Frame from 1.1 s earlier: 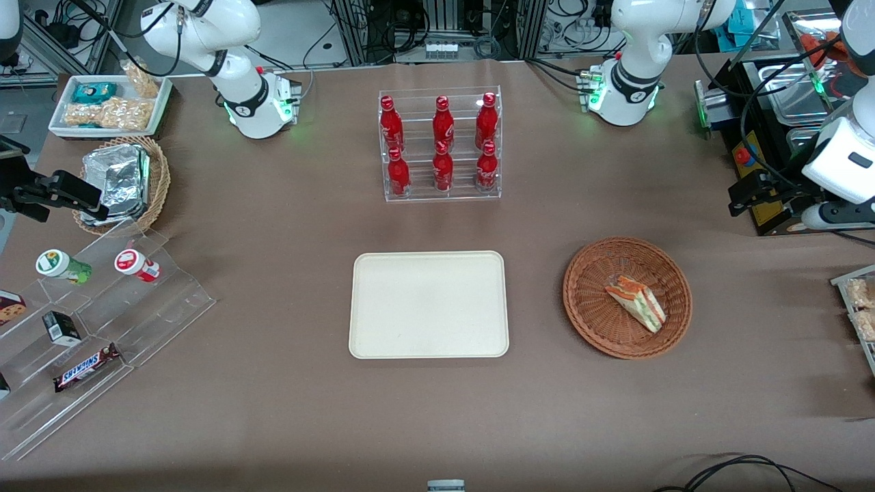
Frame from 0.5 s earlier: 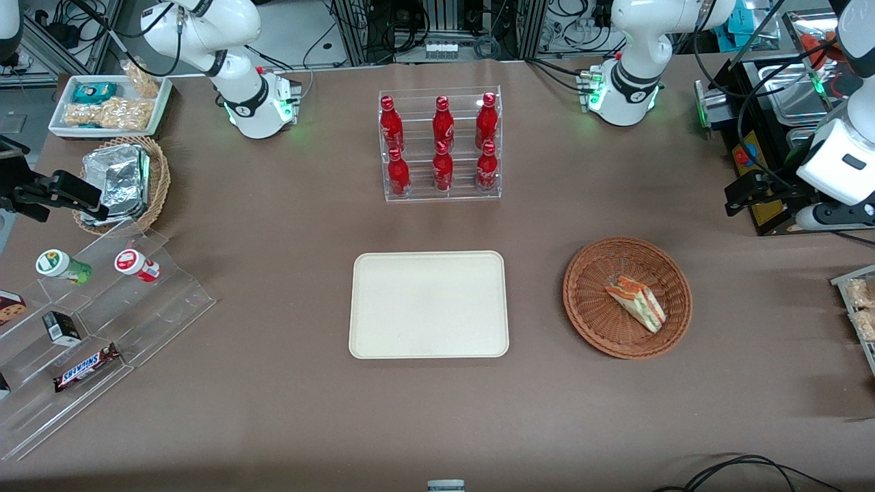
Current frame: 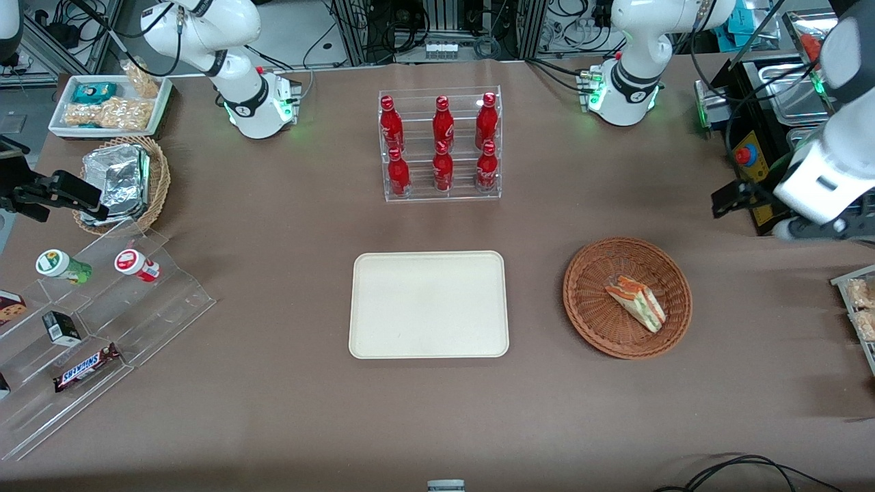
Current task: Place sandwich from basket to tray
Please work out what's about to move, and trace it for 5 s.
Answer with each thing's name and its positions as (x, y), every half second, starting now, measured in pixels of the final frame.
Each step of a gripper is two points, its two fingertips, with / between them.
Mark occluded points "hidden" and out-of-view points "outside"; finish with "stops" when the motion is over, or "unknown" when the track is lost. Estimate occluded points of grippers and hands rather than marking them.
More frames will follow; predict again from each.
wrapped triangular sandwich: (637, 302) (637, 302) (637, 302) (637, 302) (637, 293) (579, 311) (523, 328) (488, 322) (453, 316) (436, 313) (436, 313)
right gripper: (715, 215)/(714, 197) (655, 274)/(653, 263) (634, 305)/(645, 293) (632, 311)/(645, 296) (634, 304)/(647, 289) (572, 319)/(590, 311) (512, 331)/(535, 330) (477, 321)/(500, 319) (442, 310)/(465, 309) (458, 297)/(478, 293) (520, 281)/(536, 274)

